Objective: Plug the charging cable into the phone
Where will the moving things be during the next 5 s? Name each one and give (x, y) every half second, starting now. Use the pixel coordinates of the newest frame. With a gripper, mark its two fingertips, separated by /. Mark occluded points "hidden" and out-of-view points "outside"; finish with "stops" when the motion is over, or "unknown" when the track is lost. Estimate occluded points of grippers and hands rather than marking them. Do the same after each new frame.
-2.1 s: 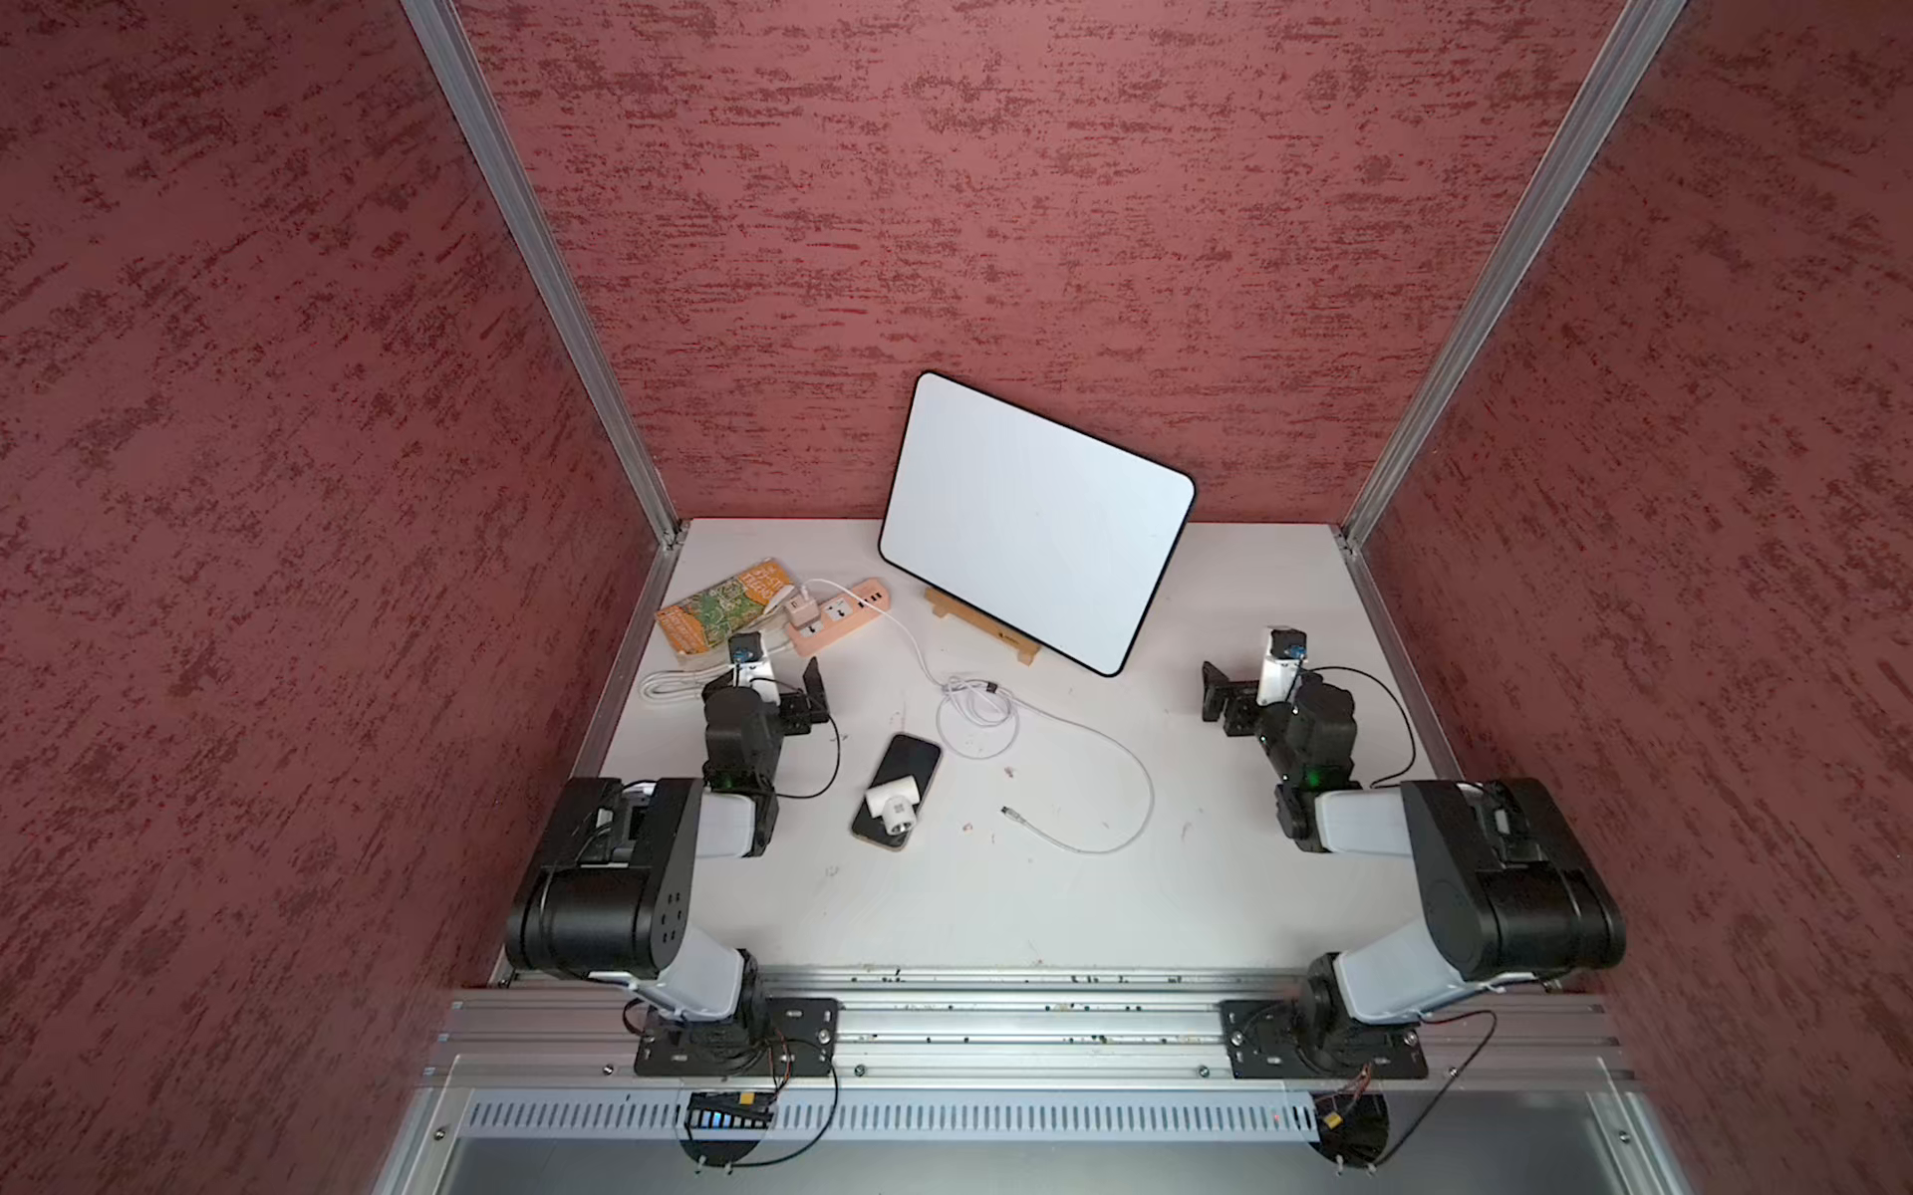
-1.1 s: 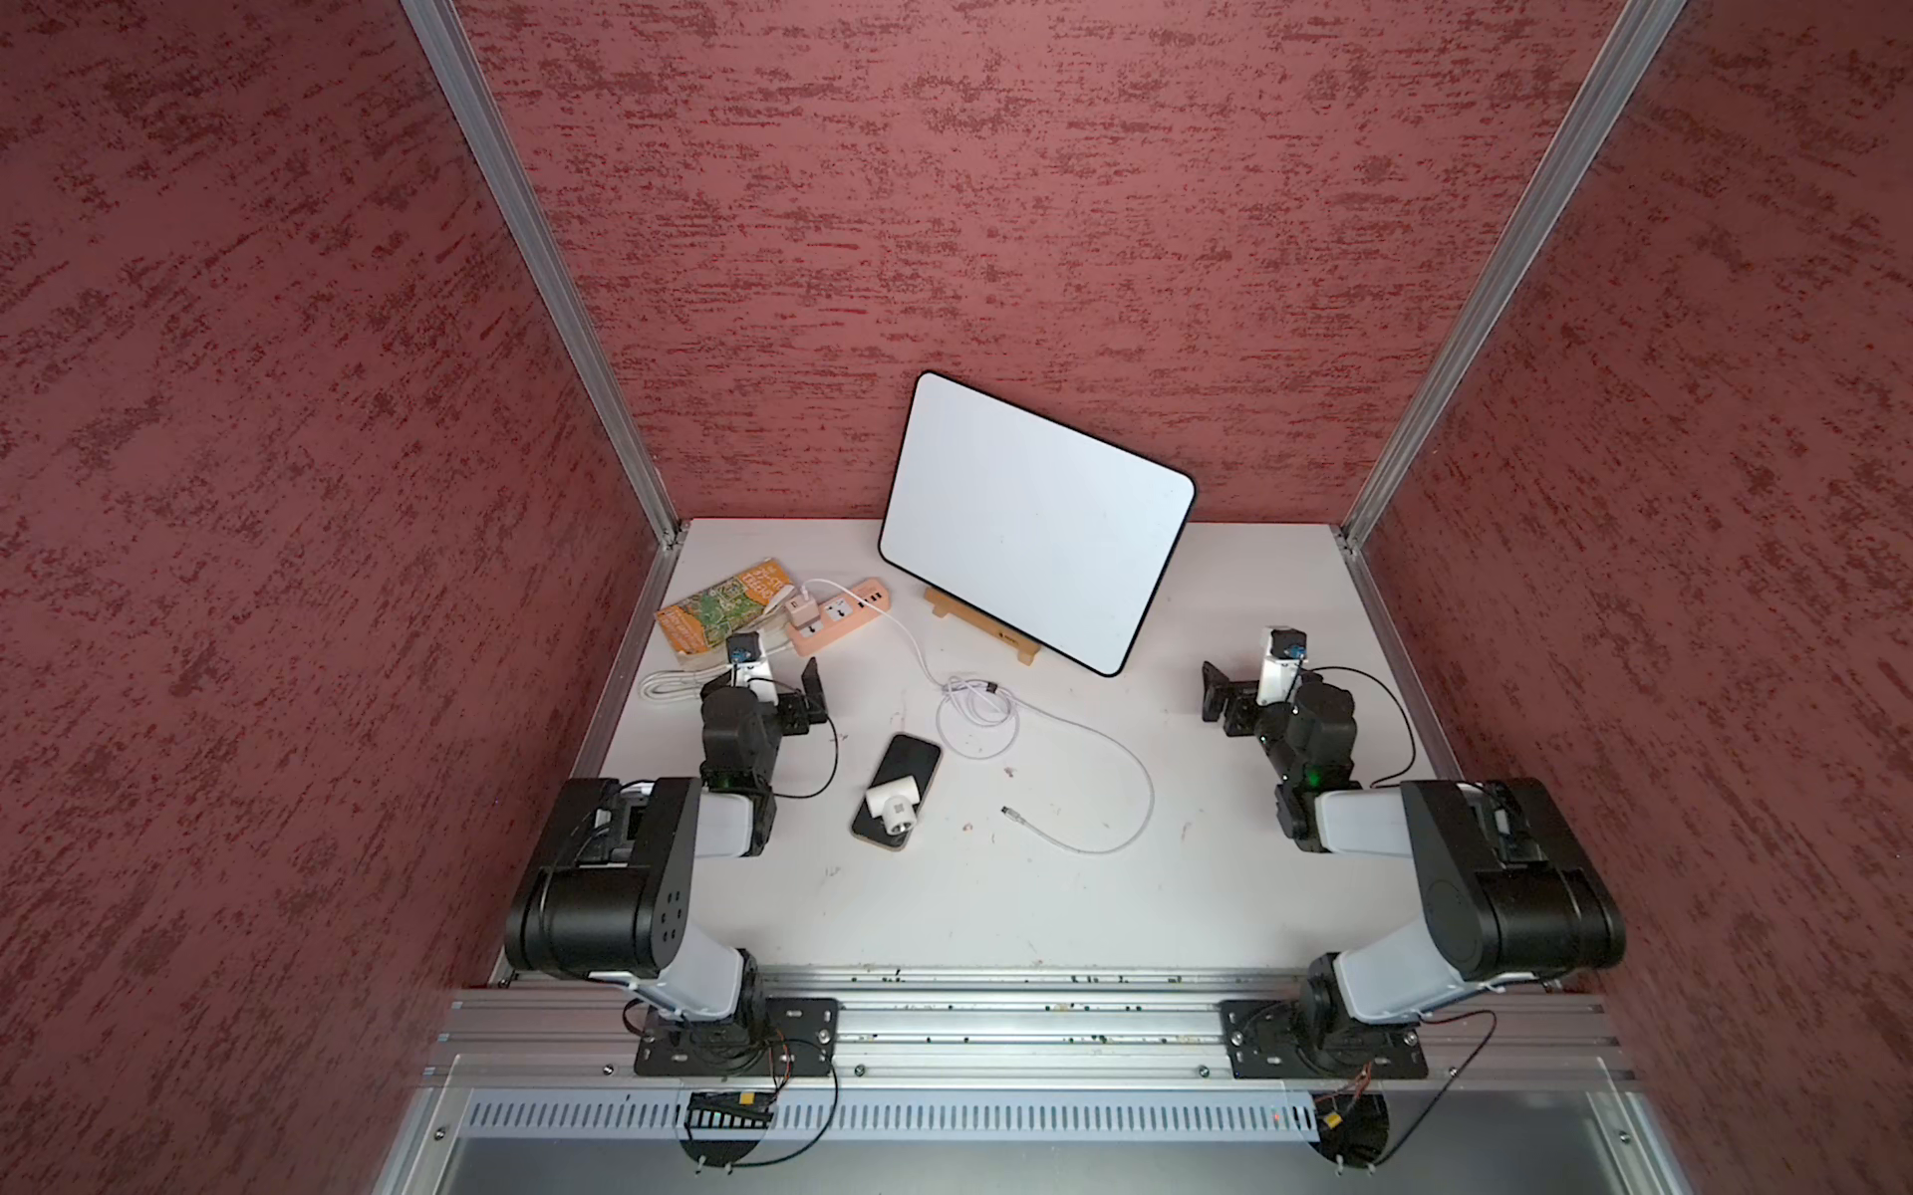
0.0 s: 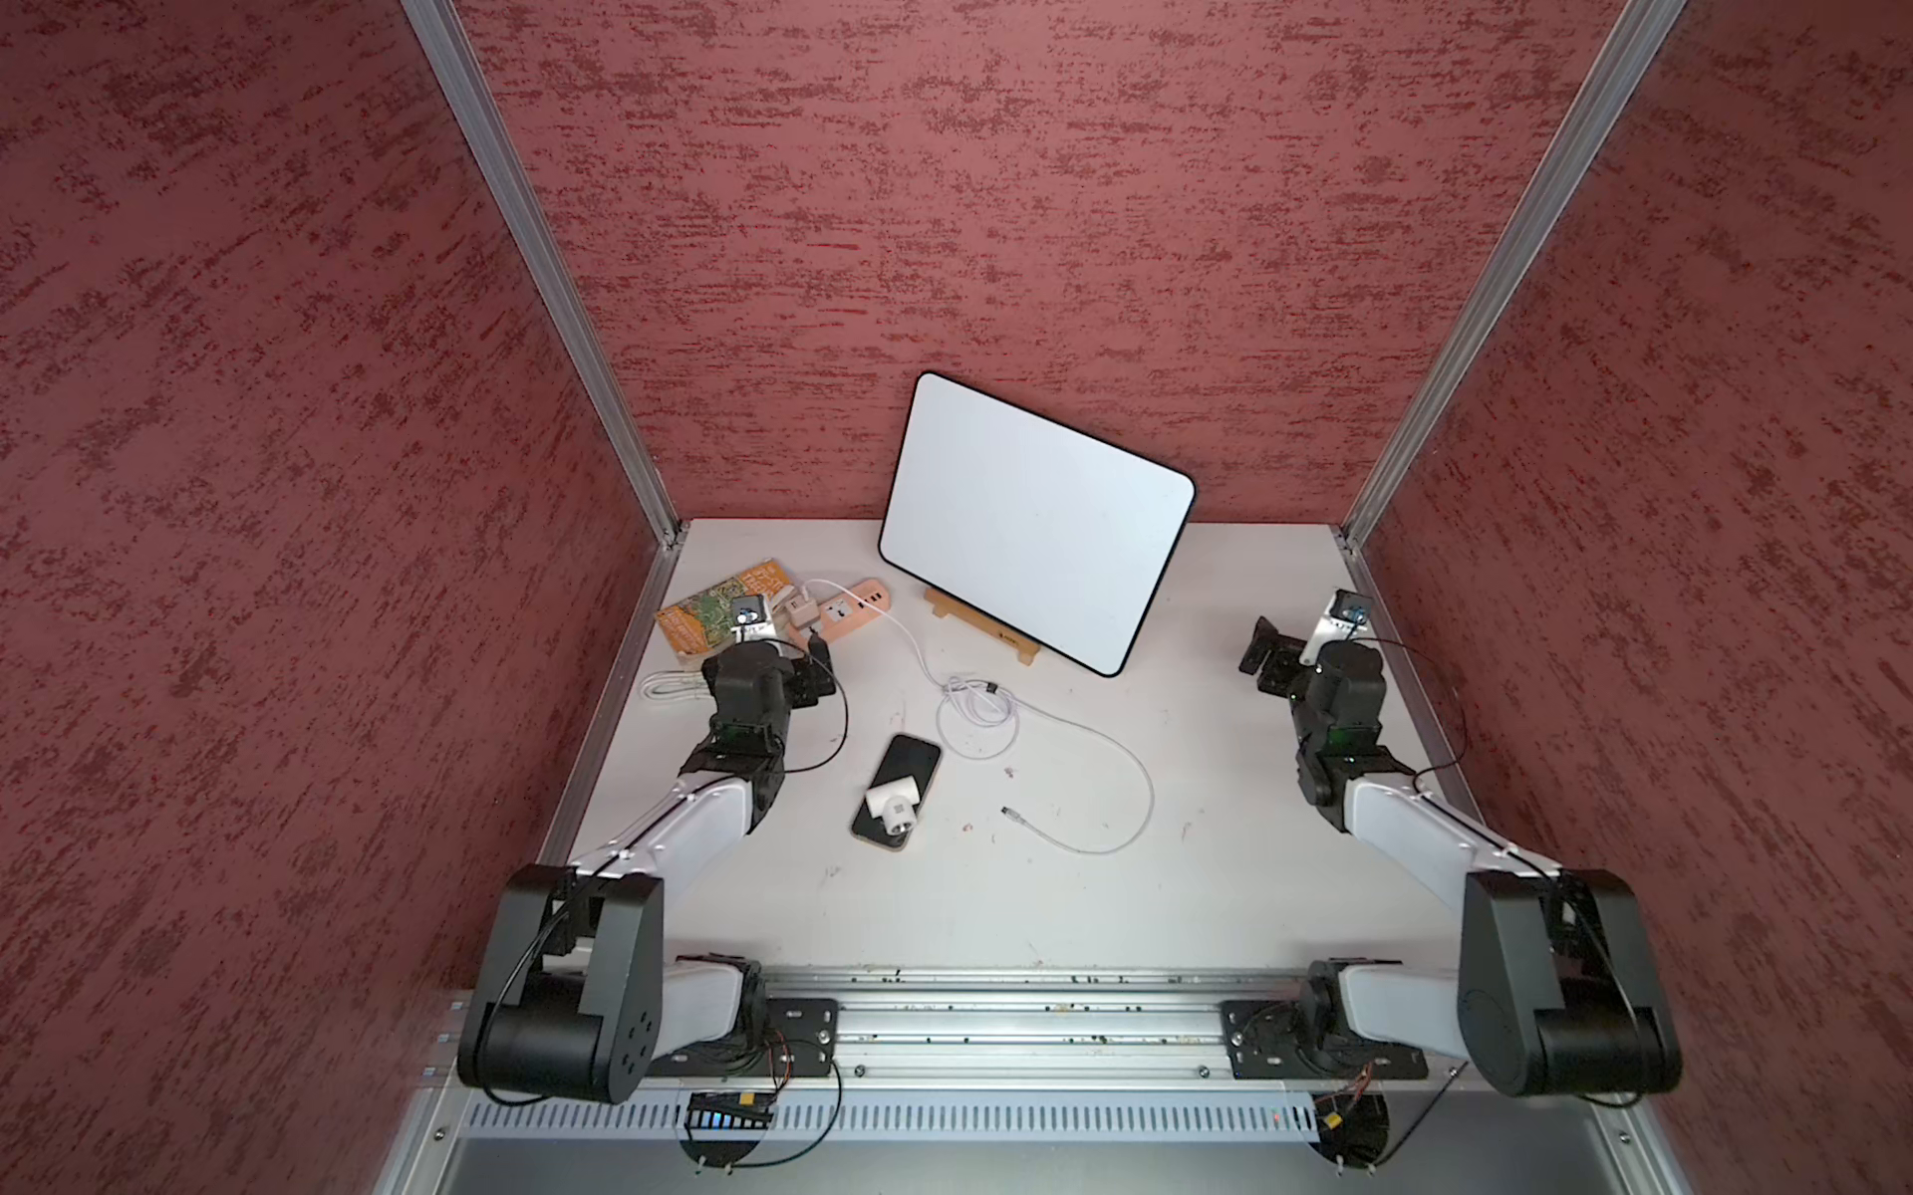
robot's left gripper: (741, 648)/(815, 637) (781, 638)/(852, 626) (851, 677)/(916, 663) (857, 710)/(918, 683) (849, 735)/(911, 707) (833, 751)/(897, 721) (784, 770)/(845, 728) stops
robot's right gripper: (1263, 621)/(1337, 642) (1230, 613)/(1295, 635) (1182, 637)/(1241, 659) (1097, 673)/(1156, 682) (1022, 708)/(1083, 706) (963, 741)/(1025, 728) (907, 781)/(968, 757) (871, 805)/(932, 775) (864, 810)/(926, 778) (861, 804)/(923, 772) (876, 802)/(922, 778)

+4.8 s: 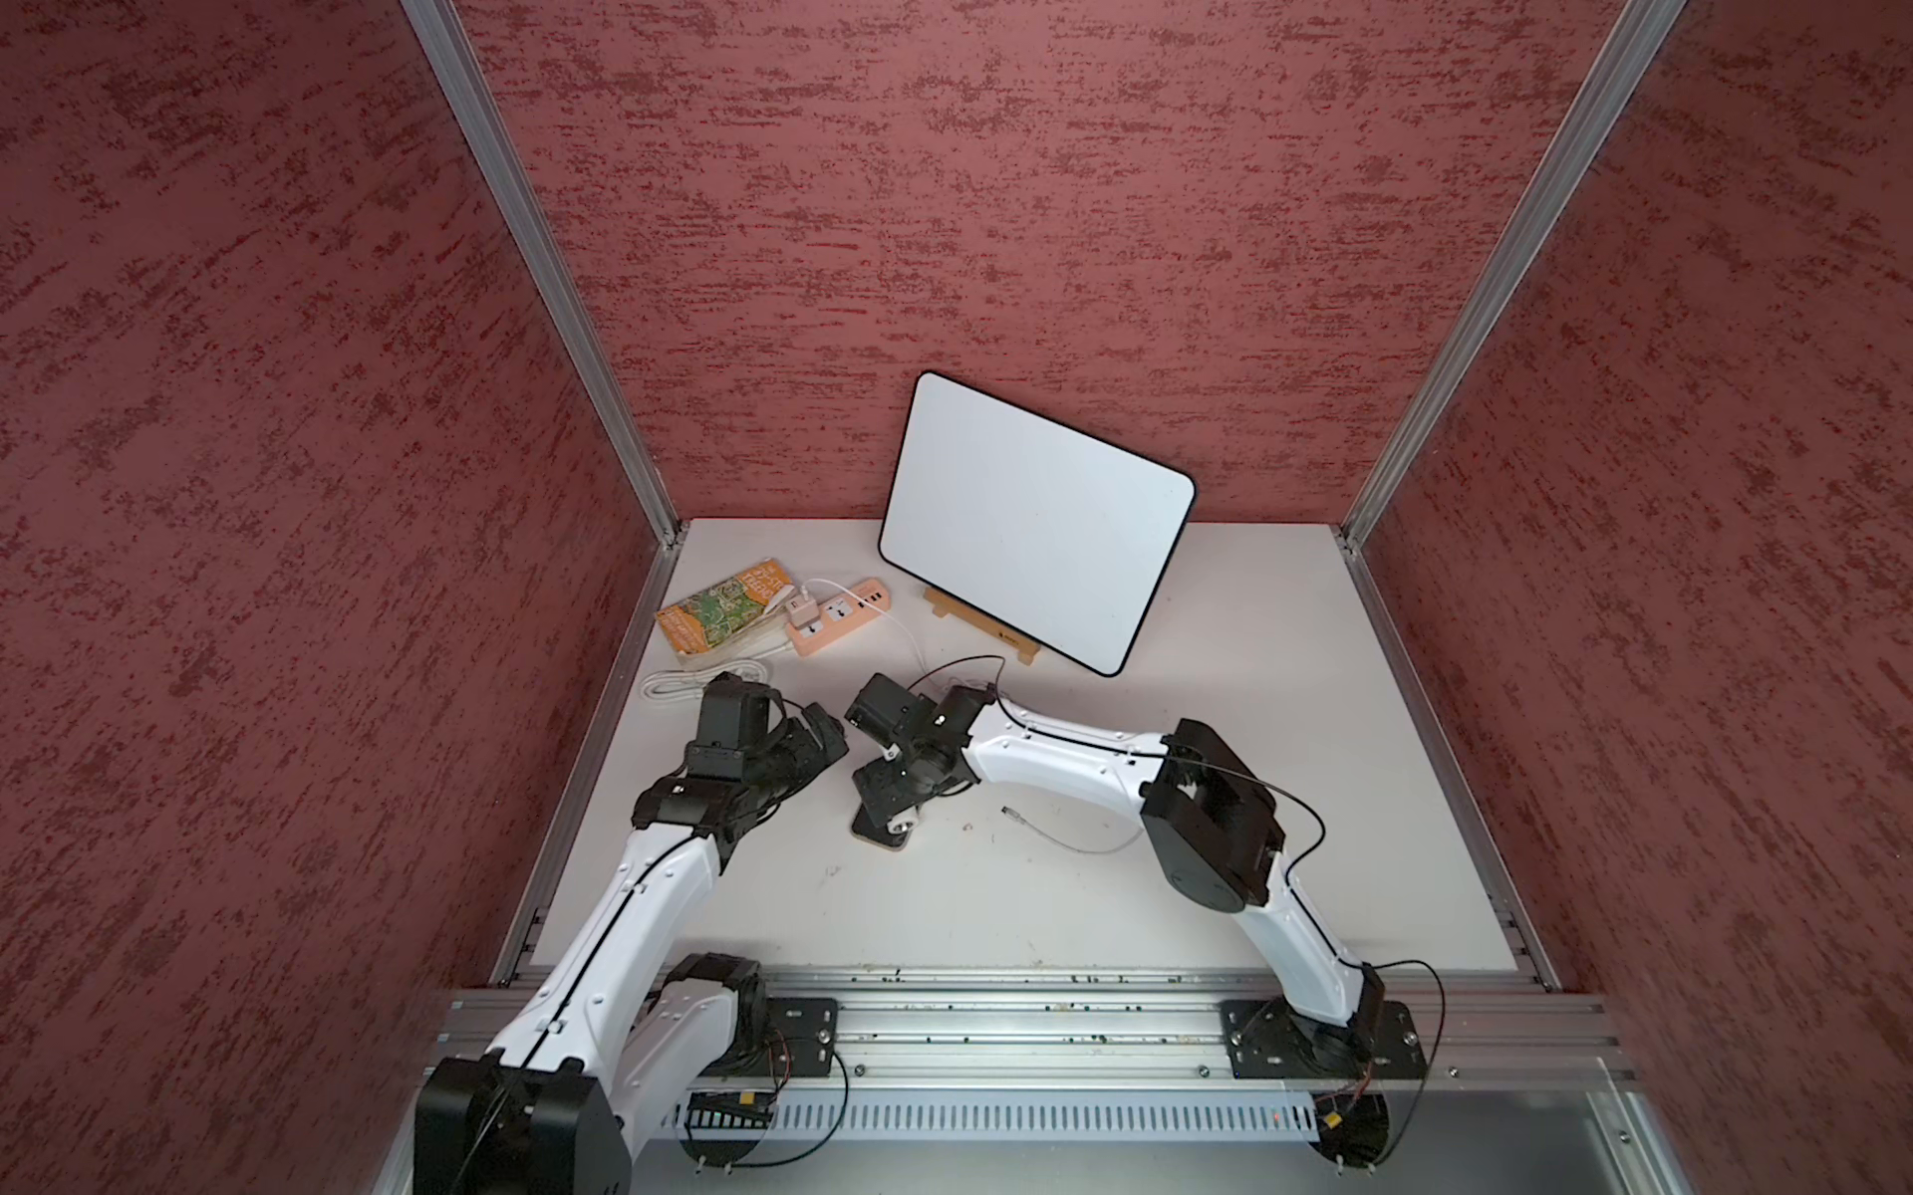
white charger adapter: (897, 804) (911, 795) (948, 771) hidden hidden (1229, 693) (1252, 698) (1261, 705) (1255, 708) (1229, 705) (1225, 702)
robot's left gripper: (781, 771)/(840, 727) (781, 771)/(839, 727) (800, 765)/(855, 723) (861, 752)/(913, 718) (913, 742)/(966, 715) (933, 750)/(985, 726) (939, 745)/(992, 723) (944, 743)/(998, 724) (943, 743)/(997, 725) stops
robot's right gripper: (871, 803)/(923, 776) (885, 794)/(931, 770) (929, 761)/(976, 738) (988, 734)/(1037, 718) (1086, 690)/(1137, 687) (1192, 676)/(1243, 689) (1243, 671)/(1288, 697) (1257, 681)/(1300, 709) (1250, 684)/(1292, 711) (1216, 685)/(1261, 710) (1190, 647)/(1253, 671)

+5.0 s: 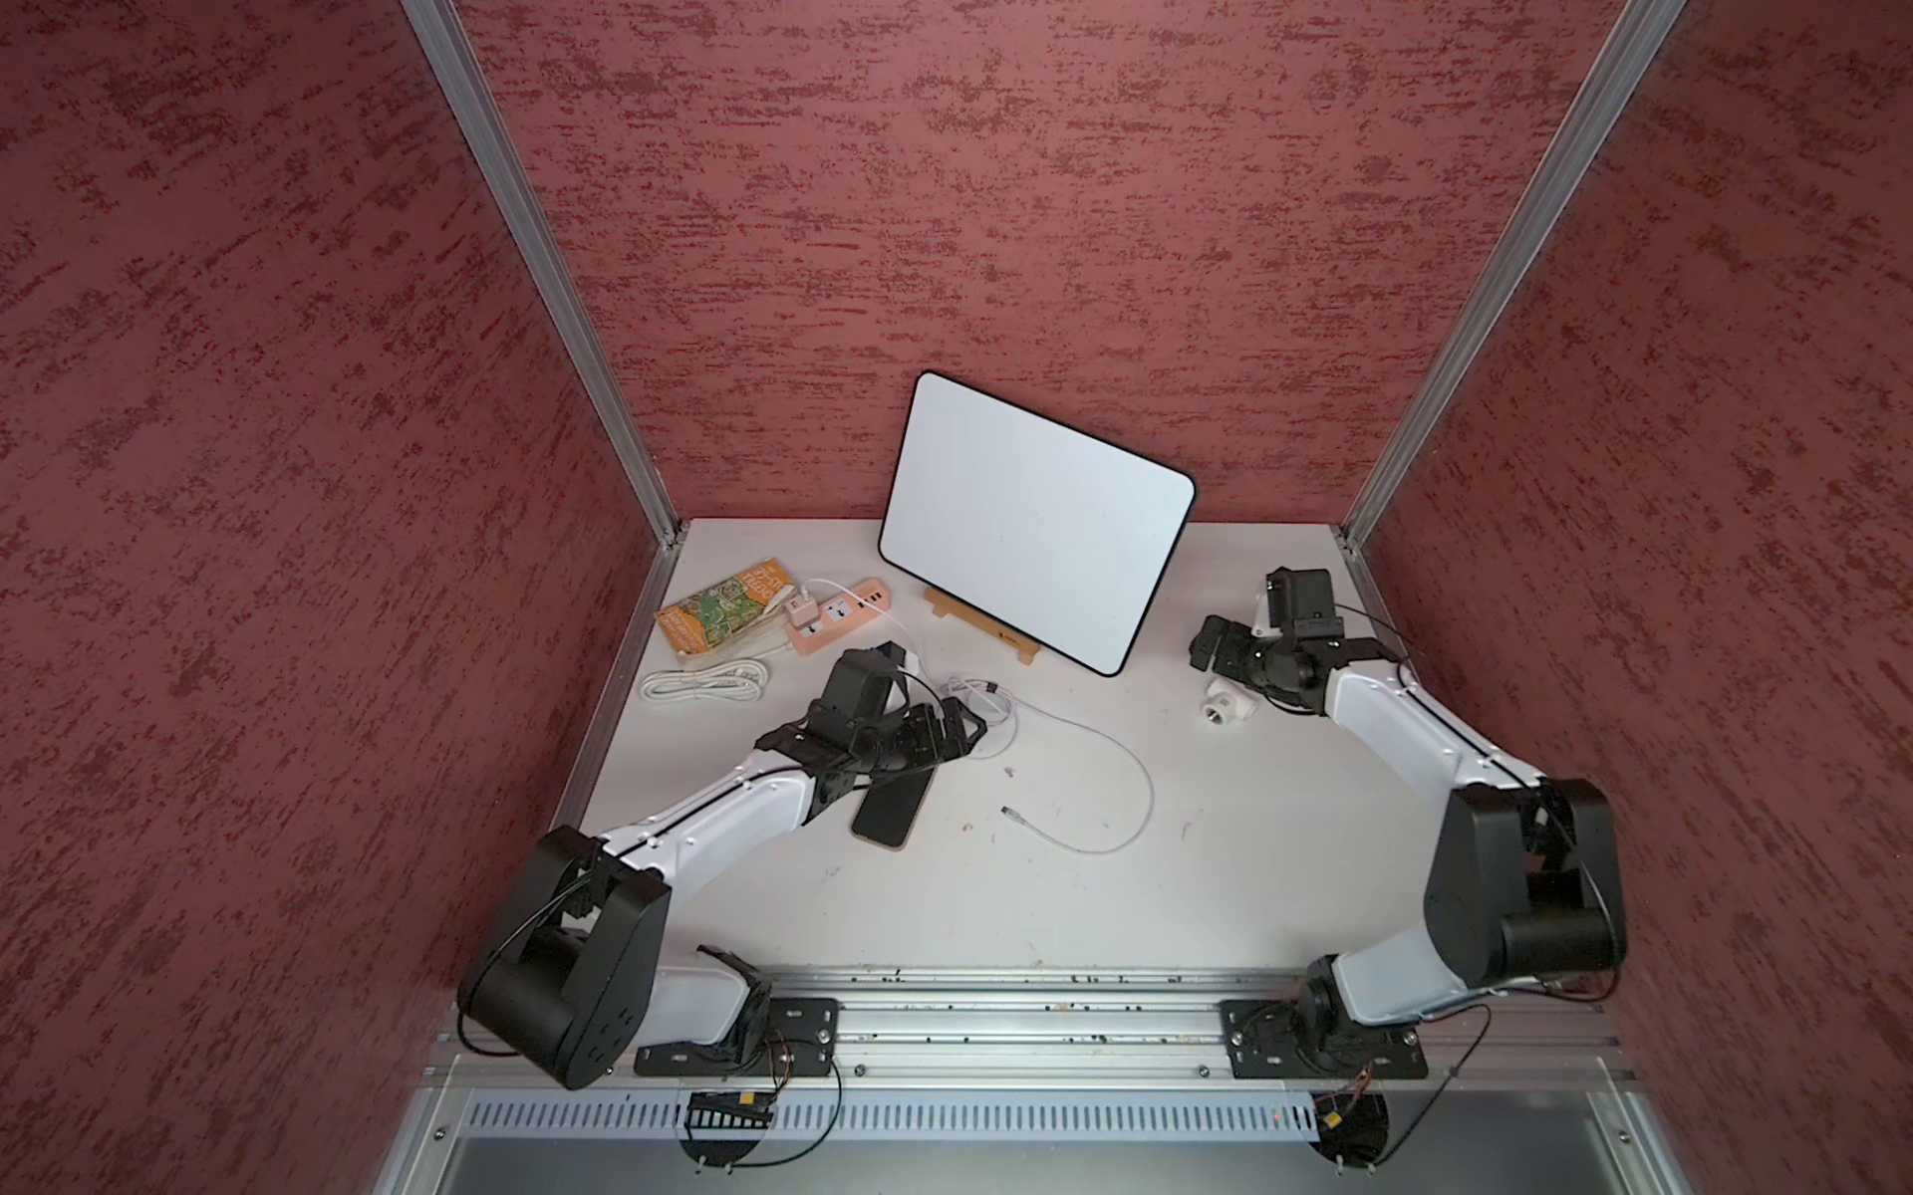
robot's left gripper: (929, 747)/(984, 727) (902, 747)/(958, 722) (890, 760)/(945, 733) (892, 770)/(945, 742) (894, 770)/(946, 742) (892, 769)/(944, 740) (908, 769)/(950, 739) (970, 738)/(993, 725) (989, 729)/(1009, 723) stops
robot's right gripper: (1190, 647)/(1253, 671) (1057, 724)/(1117, 706) (1011, 832)/(1052, 788) (1017, 841)/(1043, 809) (1028, 848)/(1046, 824) (1030, 830)/(1031, 828) (1023, 795)/(1025, 793) (1020, 746)/(1022, 744) (1015, 748)/(1017, 746) stops

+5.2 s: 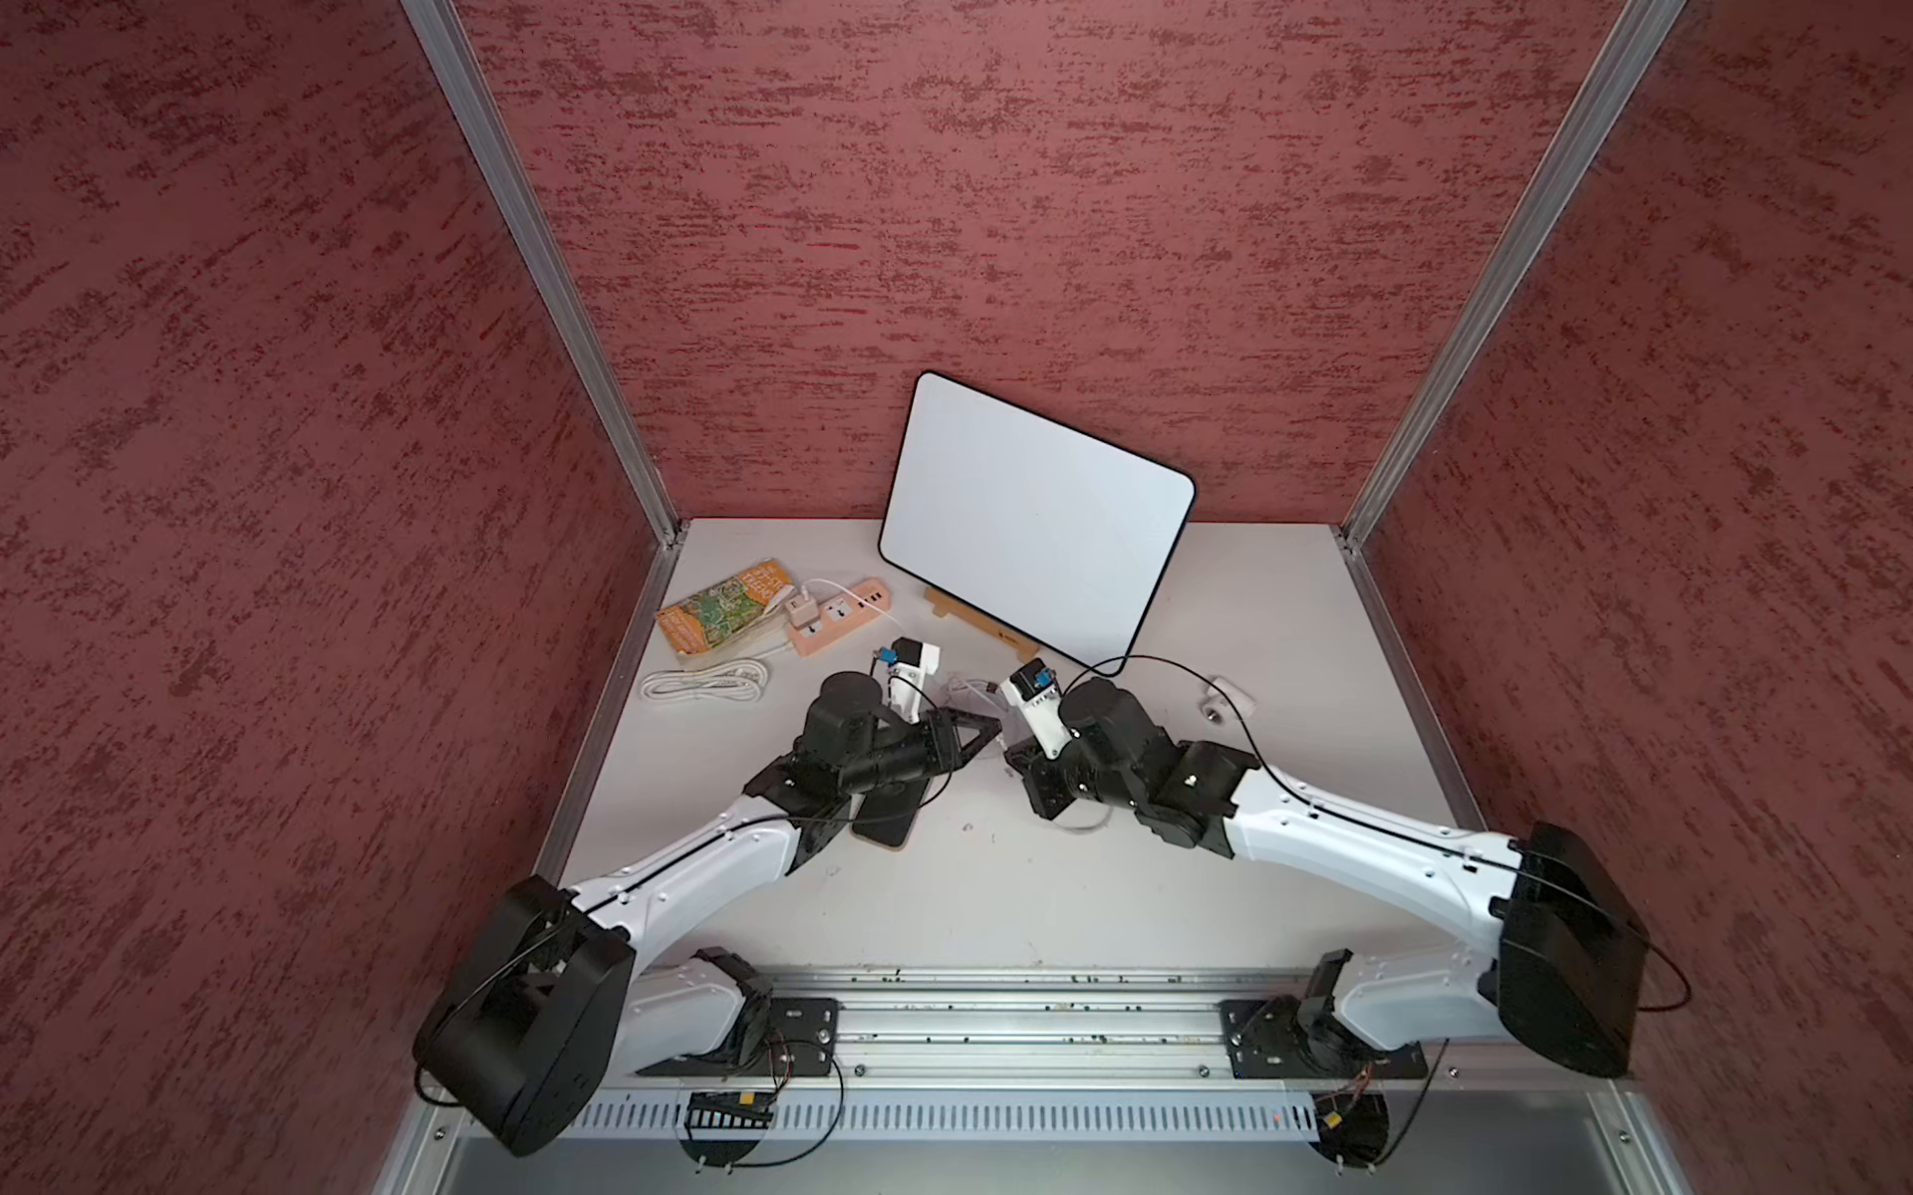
robot's left gripper: (993, 729)/(1000, 726) (998, 730)/(1000, 729) (1000, 733)/(1003, 732) (1000, 735)/(1002, 735) (1000, 734)/(1002, 733) (970, 739)/(1009, 730) (888, 768)/(958, 764) (880, 778)/(950, 789) stops
robot's right gripper: (1008, 756)/(1010, 755) (1009, 759)/(1011, 757) (1002, 753)/(1011, 746) (1000, 756)/(1011, 749) (1004, 752)/(1007, 750) (1021, 734)/(1024, 732) (1056, 727)/(1060, 725) (1070, 732)/(1074, 731) (1083, 731)/(1087, 730) (1104, 730)/(1108, 729) (1087, 733)/(1091, 732)

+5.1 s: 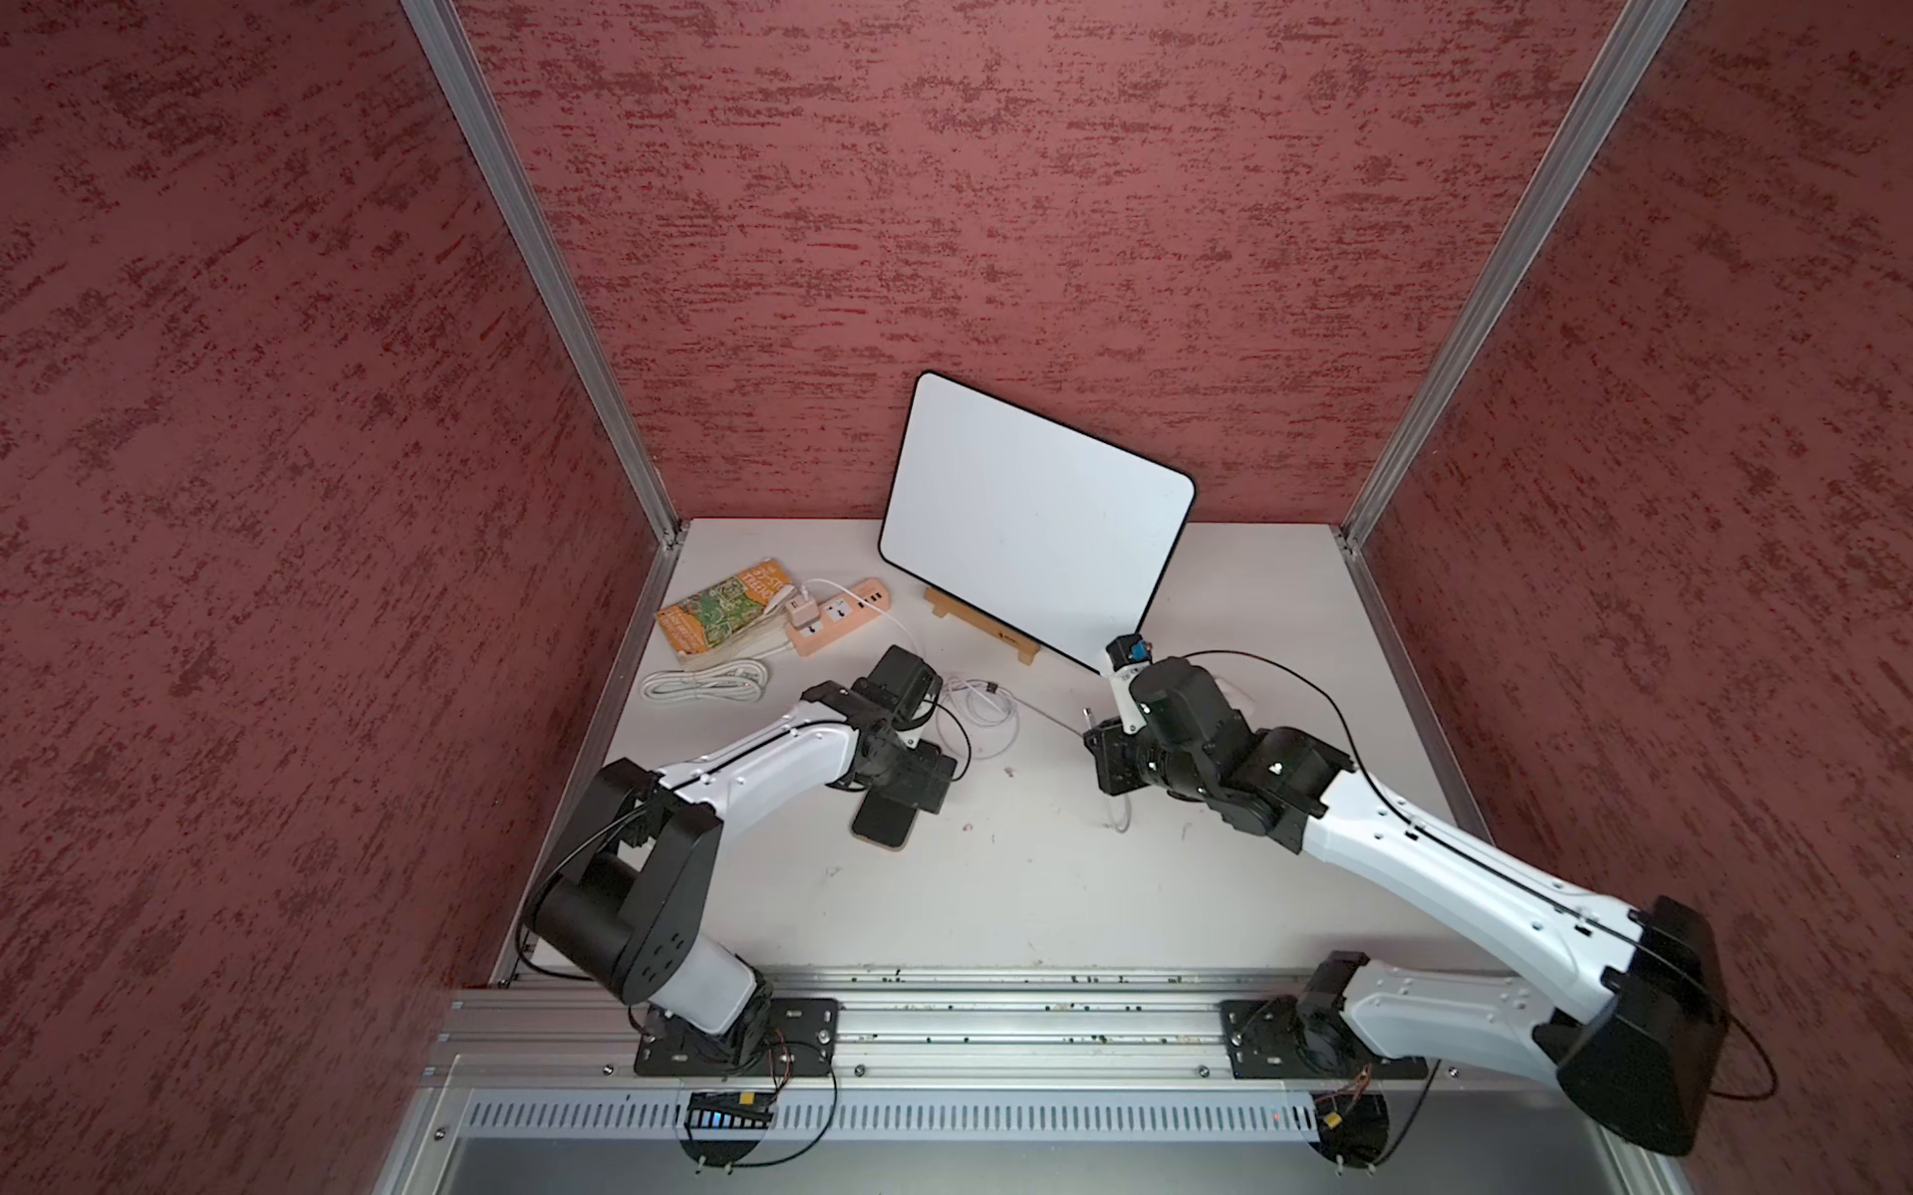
black smartphone: (897, 789) (897, 789) (897, 789) (898, 786) (905, 778) (911, 769) (914, 753) (898, 747) (900, 747) (909, 740) (920, 735)
robot's left gripper: (875, 771)/(941, 794) (872, 772)/(937, 796) (877, 769)/(940, 795) (886, 763)/(936, 784) (886, 764)/(936, 784) (887, 752)/(940, 743) (899, 737)/(936, 697) (856, 754)/(895, 707) (859, 751)/(900, 705) (868, 742)/(912, 697) (887, 726)/(933, 683)
robot's right gripper: (1088, 738)/(1092, 737) (1081, 756)/(1085, 755) (1086, 761)/(1090, 760) (1095, 760)/(1098, 758) (1097, 758)/(1101, 757) (1093, 756)/(1097, 755) (1099, 752)/(1103, 751) (1102, 754)/(1106, 753) (1099, 758)/(1103, 757) (1089, 753)/(1093, 752) (1052, 767)/(1056, 766)

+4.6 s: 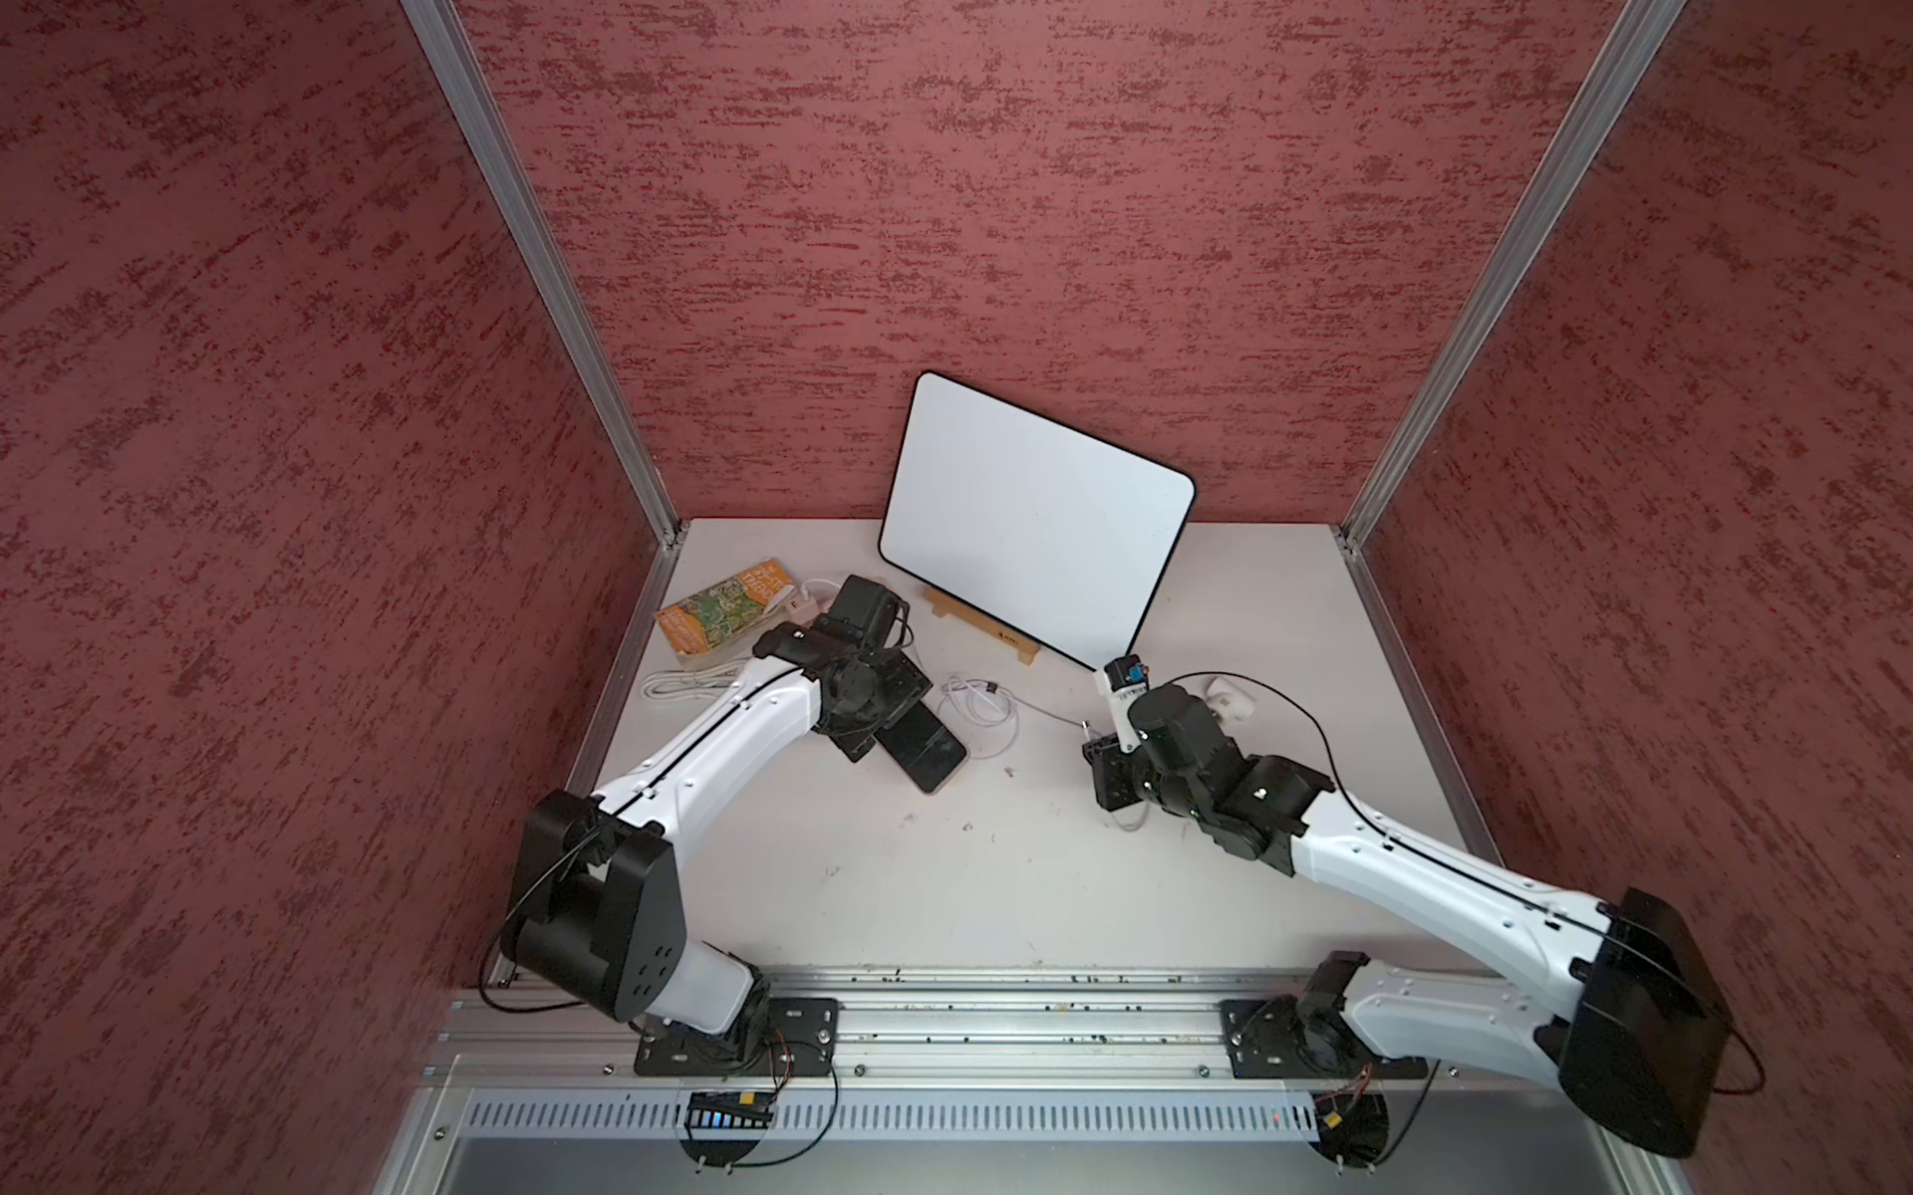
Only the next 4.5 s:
robot's right gripper: (1086, 750)/(1090, 749) (1042, 774)/(1046, 772) (1004, 808)/(1007, 804) (985, 826)/(988, 822) stops

